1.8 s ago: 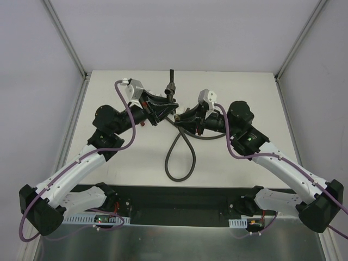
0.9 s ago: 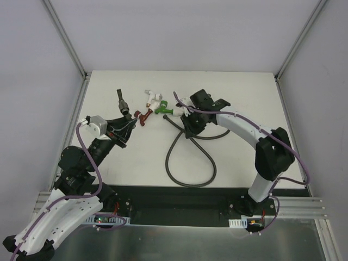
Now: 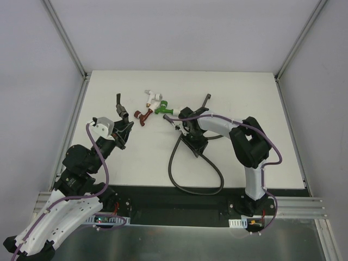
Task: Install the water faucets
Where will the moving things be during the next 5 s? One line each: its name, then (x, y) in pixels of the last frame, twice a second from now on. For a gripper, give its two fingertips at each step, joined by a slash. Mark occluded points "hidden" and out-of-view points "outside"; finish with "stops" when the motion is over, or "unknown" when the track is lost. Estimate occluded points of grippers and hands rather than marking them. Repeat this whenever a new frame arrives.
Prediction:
dark metal lever faucet: (122, 111) (122, 111) (123, 111) (128, 110) (134, 90) (146, 74) (165, 77) (180, 82) (185, 86) (187, 88) (189, 89)
dark flexible hose: (196, 154) (196, 154) (196, 154) (194, 151) (192, 136) (190, 134) (190, 138) stops
robot's left gripper: (129, 119)/(131, 120) (129, 119)/(131, 120) (129, 119)/(131, 120) (133, 119)/(135, 120) (143, 97)/(145, 99) (156, 83)/(158, 85) (176, 89)/(177, 91) (183, 95)/(184, 97) (188, 99)/(188, 101) (190, 101)/(190, 103) (190, 100)/(191, 103)
robot's right gripper: (197, 156)/(201, 153) (196, 154)/(201, 150) (197, 154)/(199, 152) (193, 146)/(195, 144) (180, 98)/(182, 95) (173, 103)/(173, 100) (175, 116)/(174, 112) (179, 118)/(178, 114) (182, 119)/(181, 116) stops

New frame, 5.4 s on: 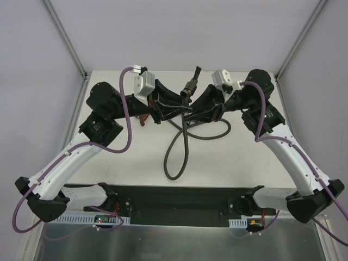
dark metal lever faucet: (190, 89) (194, 89) (191, 89) (189, 87) (187, 87) (187, 87) (187, 87) (186, 87) (184, 88) (181, 88) (177, 89)
robot's left gripper: (192, 102)/(192, 105) (194, 101)/(194, 104) (192, 100)/(193, 103) (191, 98)/(192, 101) (190, 98)/(191, 100) (190, 98)/(191, 100) (191, 98)/(193, 100) (191, 98)/(193, 100) (192, 98)/(194, 99) (190, 97)/(192, 99) (183, 97)/(185, 98)
robot's right gripper: (183, 118)/(182, 114) (184, 116)/(183, 113) (184, 116)/(183, 112) (183, 115)/(183, 112) (183, 115)/(183, 111) (183, 114)/(184, 110) (184, 114)/(186, 111) (184, 112)/(186, 109) (185, 111)/(187, 108) (184, 110)/(187, 108) (181, 111)/(191, 102)

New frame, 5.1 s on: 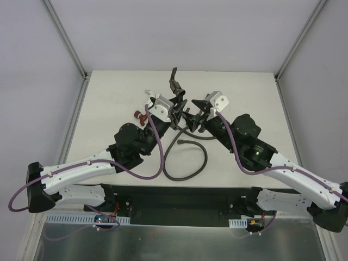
dark metal lever faucet: (177, 89) (159, 96) (142, 106) (139, 111) (141, 111) (141, 111) (143, 104) (150, 78) (159, 56) (168, 59) (178, 61)
dark flexible hose: (193, 145) (194, 148) (194, 148) (194, 148) (194, 148) (194, 148) (193, 145) (192, 138) (192, 133) stops
robot's left gripper: (182, 97)/(184, 98) (168, 102)/(170, 103) (142, 114)/(143, 114) (146, 118)/(148, 118) (147, 118)/(149, 118) (148, 118)/(150, 118) (150, 117)/(152, 117) (152, 85)/(154, 86) (168, 66)/(169, 68) (181, 72)/(182, 74) (182, 73)/(183, 75)
robot's right gripper: (180, 111)/(191, 101) (185, 109)/(193, 102) (174, 126)/(178, 122) (172, 135)/(175, 132) (173, 138)/(177, 135) (174, 140)/(176, 138) (174, 134)/(175, 133) (177, 102)/(178, 99) (180, 88)/(182, 85) (180, 91)/(181, 87) (178, 94)/(179, 90)

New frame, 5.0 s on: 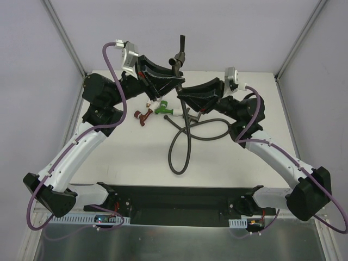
dark metal lever faucet: (178, 61) (180, 62) (181, 63) (183, 64) (184, 65) (185, 67) (186, 68) (187, 68) (189, 68) (189, 69) (187, 70)
robot's left gripper: (182, 73)/(183, 75) (184, 74)/(184, 76) (185, 75)/(185, 77) (186, 75)/(187, 77) (188, 77)/(189, 79) (189, 81)/(189, 84) (189, 82)/(190, 84) (190, 83)/(190, 85) (194, 82)/(195, 84) stops
robot's right gripper: (178, 94)/(179, 91) (180, 95)/(181, 92) (181, 94)/(181, 90) (181, 94)/(182, 90) (182, 95)/(183, 92) (183, 98)/(183, 95) (184, 97)/(184, 94) (184, 98)/(184, 95) (187, 97)/(188, 94) stops

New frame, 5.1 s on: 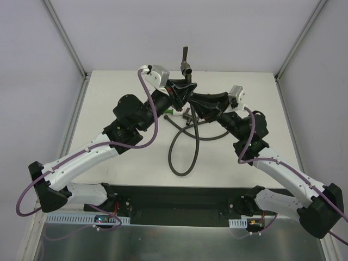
dark metal lever faucet: (186, 70) (185, 70) (186, 73) (186, 76) (186, 79) (185, 83) (182, 85) (181, 90) (179, 95) (172, 94) (165, 90)
dark flexible hose: (195, 135) (195, 135) (195, 135) (194, 136) (194, 136) (194, 138) (193, 140) (192, 141) (192, 143) (190, 143) (189, 141)
robot's left gripper: (193, 82)/(195, 83) (193, 81)/(195, 82) (194, 83)/(197, 84) (195, 85)/(198, 86) (193, 87)/(195, 88) (190, 93)/(192, 95) (187, 98)/(188, 100) (183, 98)/(184, 101) (184, 108)/(185, 110) (177, 103)/(178, 104) (171, 96)/(173, 97)
robot's right gripper: (188, 97)/(190, 94) (189, 96)/(191, 93) (189, 96)/(192, 94) (190, 97)/(193, 95) (186, 99)/(189, 97) (183, 106)/(184, 103) (179, 111)/(179, 107) (181, 108)/(180, 106) (183, 96)/(183, 96) (189, 93)/(190, 87) (178, 108)/(183, 98)

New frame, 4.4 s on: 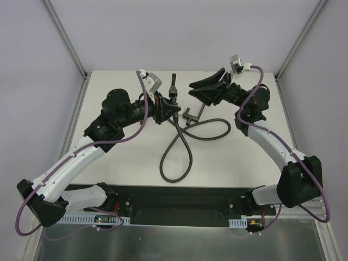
dark metal lever faucet: (173, 94) (166, 90) (161, 88) (159, 87) (159, 85) (169, 88) (171, 86) (171, 86) (174, 86) stops
robot's left gripper: (179, 104)/(180, 106) (171, 97)/(173, 98) (167, 94)/(169, 95) (167, 94)/(169, 94) (168, 93)/(170, 93) (176, 98)/(177, 99) (179, 98)/(180, 99) (179, 97)/(180, 98) (182, 98)/(183, 99) (184, 96)/(185, 97) (183, 95)/(185, 95)
robot's right gripper: (189, 91)/(190, 85) (178, 109)/(183, 99) (167, 116)/(174, 105) (164, 111)/(170, 103) (166, 106)/(169, 103) (172, 113)/(174, 109) (175, 112)/(176, 109) (175, 112)/(176, 109) (176, 112)/(178, 109) (178, 109)/(181, 106) (179, 107)/(182, 104)

